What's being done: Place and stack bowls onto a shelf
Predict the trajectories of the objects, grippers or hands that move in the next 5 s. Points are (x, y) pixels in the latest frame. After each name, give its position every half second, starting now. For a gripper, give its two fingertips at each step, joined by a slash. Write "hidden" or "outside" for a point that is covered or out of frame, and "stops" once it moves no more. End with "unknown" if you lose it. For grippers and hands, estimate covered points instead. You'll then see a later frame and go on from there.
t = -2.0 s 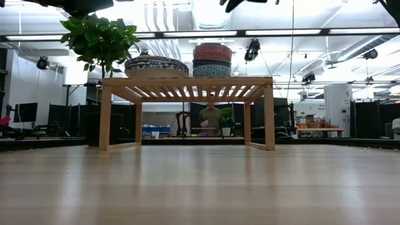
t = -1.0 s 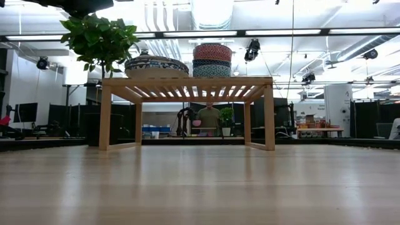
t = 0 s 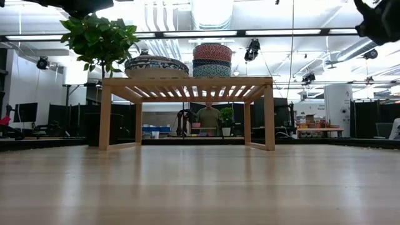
gray patterned bowl: hidden hidden hidden hidden hidden (211, 13) (215, 33) (215, 41) (214, 42) stops
robot's right gripper: outside outside outside (279, 36)/(279, 37) outside (210, 18)/(210, 18) (216, 36)/(216, 36) (219, 46)/(219, 46) (217, 45)/(216, 44) (215, 34)/(213, 33) (214, 24)/(213, 22)

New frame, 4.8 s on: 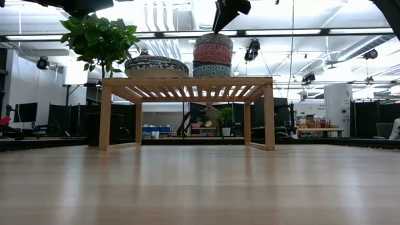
robot's left gripper: (113, 5)/(112, 4) (113, 8)/(112, 6) (113, 8)/(112, 7) (112, 20)/(111, 20) (113, 34)/(112, 32) (109, 41)/(108, 39) (109, 63)/(107, 61) (106, 60)/(103, 57) (103, 72)/(100, 70) (110, 85)/(108, 83) (110, 85)/(109, 84)
robot's right gripper: (214, 33)/(212, 31) (216, 5)/(216, 6) (223, 8)/(222, 9) (243, 16)/(242, 17) (268, 27)/(267, 28) (281, 40)/(280, 41) (294, 58)/(293, 59) (305, 26)/(303, 27) (316, 23)/(314, 25) (309, 50)/(307, 51) (307, 54)/(306, 55)

